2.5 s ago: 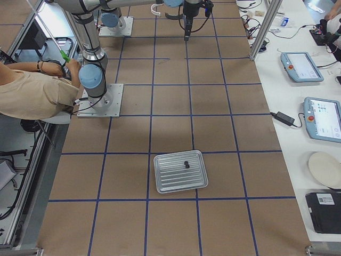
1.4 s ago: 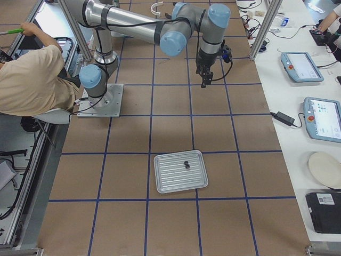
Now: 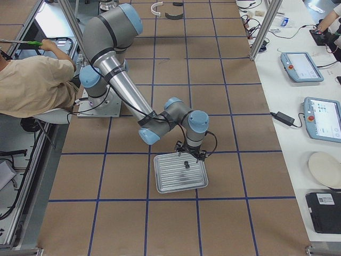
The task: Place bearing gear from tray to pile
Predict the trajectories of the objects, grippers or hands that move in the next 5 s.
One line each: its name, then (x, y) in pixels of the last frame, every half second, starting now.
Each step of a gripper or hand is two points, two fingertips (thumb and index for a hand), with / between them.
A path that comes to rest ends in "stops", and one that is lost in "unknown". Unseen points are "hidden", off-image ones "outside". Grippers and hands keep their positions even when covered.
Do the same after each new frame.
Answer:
small black bearing gear: (186, 163) (186, 163) (186, 163) (186, 163) (186, 163) (186, 163) (186, 163) (185, 162) (188, 157) (201, 135) (204, 103)
green-handled reacher stick: (19, 42) (19, 42) (19, 43) (19, 42) (19, 40) (16, 34) (10, 20) (6, 11) (5, 11) (2, 13) hidden
hand on the left: (39, 46)/(42, 42) (40, 47)/(42, 43) (40, 48)/(42, 43) (39, 47)/(41, 43) (37, 45)/(40, 40) (33, 37)/(35, 32) (23, 21)/(25, 16) (16, 12)/(17, 6) (13, 12)/(14, 5) (5, 16)/(5, 8) outside
hand on the right: (320, 31)/(316, 30) (319, 28)/(316, 27) (318, 26)/(315, 24) (318, 25)/(315, 23) (319, 26)/(316, 24) (320, 29)/(316, 27) (320, 31)/(316, 31) stops
robot's right gripper: (181, 155)/(196, 162) (181, 159)/(197, 159) (181, 161)/(195, 160) (180, 162)/(193, 161) (181, 162)/(192, 161) (181, 163)/(191, 163) (181, 164)/(189, 164) (182, 163)/(186, 163) (185, 159)/(189, 160) (198, 136)/(202, 138) (209, 98)/(212, 100)

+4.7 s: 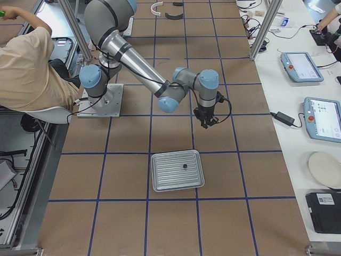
small black bearing gear: (206, 127) (203, 92) (200, 60) (187, 50) (185, 50) (183, 51) hidden hidden (183, 51) stops
green-handled reacher stick: (1, 14) hidden hidden hidden hidden hidden hidden hidden (3, 25) hidden hidden
hand on the left: (2, 17)/(2, 10) outside outside outside outside outside (1, 21)/(0, 15) stops
robot's left gripper: outside outside outside outside outside (184, 0)/(183, 7) (183, 20)/(182, 28) (184, 34)/(182, 41) (184, 42)/(183, 49) (184, 46)/(183, 51) (183, 48)/(183, 51)
robot's right gripper: (203, 125)/(207, 127) (208, 86)/(210, 88) (199, 58)/(200, 61) (186, 49)/(187, 51) (185, 46)/(186, 51) (203, 46)/(203, 56) (211, 76)/(209, 87) (203, 113)/(203, 127) (188, 146)/(192, 162) (184, 157)/(188, 172) (184, 160)/(187, 172)

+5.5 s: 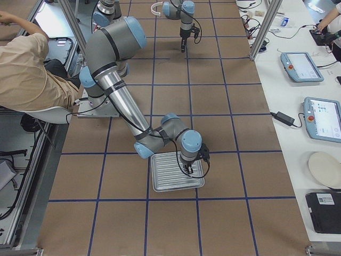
small black bearing gear: (183, 51) (188, 35) (194, 19) hidden hidden hidden hidden hidden hidden hidden hidden
small black bearing gear: (185, 166) (196, 148) (206, 131) (210, 101) (201, 70) (185, 52) (181, 49) stops
green-handled reacher stick: hidden hidden (12, 14) (8, 14) (4, 14) hidden hidden hidden hidden hidden hidden
hand on the left: (1, 22)/(0, 15) (11, 19)/(10, 12) (21, 15)/(20, 9) (16, 16)/(17, 10) (6, 18)/(8, 12) outside outside outside outside outside outside
robot's left gripper: (183, 49)/(183, 51) (189, 41)/(188, 43) (196, 17)/(196, 19) (191, 5)/(190, 7) (182, 3)/(182, 5) (180, 9)/(179, 10) (177, 11)/(177, 12) (174, 10)/(174, 11) (174, 9)/(173, 10) (176, 4)/(175, 9) outside/(186, 2)
robot's right gripper: (185, 163)/(186, 170) (188, 162)/(189, 166) (204, 137)/(204, 141) (211, 98)/(212, 101) (199, 61)/(199, 64) (182, 48)/(182, 51) (185, 42)/(185, 49) (198, 34)/(200, 44) (191, 29)/(191, 39) (192, 31)/(193, 41) (188, 31)/(190, 41)

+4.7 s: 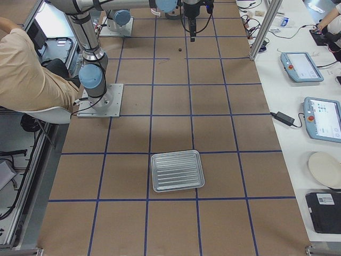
green-handled reacher stick: hidden hidden hidden hidden (10, 6) (11, 7) (12, 8) (15, 10) (18, 11) (17, 10) (14, 8)
hand on the left: outside outside outside (4, 18)/(4, 12) (18, 9)/(19, 3) (23, 7)/(25, 2) (27, 7)/(29, 2) (32, 8)/(34, 2) (37, 9)/(39, 3) (35, 10)/(37, 4) (29, 11)/(31, 6)
robot's left gripper: (179, 1)/(177, 7) outside/(189, 4) (191, 14)/(191, 20) (188, 32)/(187, 39) (183, 40)/(181, 47) (182, 44)/(180, 50) (181, 45)/(179, 50) (181, 48)/(180, 50) (188, 39)/(188, 41) (196, 13)/(196, 15) (187, 0)/(187, 2)

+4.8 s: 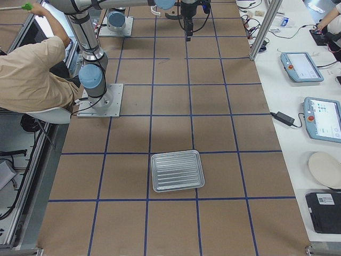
green-handled reacher stick: (14, 8) hidden hidden hidden hidden hidden hidden hidden hidden (50, 31) hidden
hand on the left: (29, 11)/(31, 6) outside outside outside outside outside outside outside outside (51, 58)/(55, 54) outside
robot's left gripper: (192, 3)/(192, 4) (181, 1)/(181, 2) (176, 5)/(176, 6) (173, 7)/(173, 8) (173, 7)/(173, 8) (174, 1)/(174, 6) outside outside outside outside outside

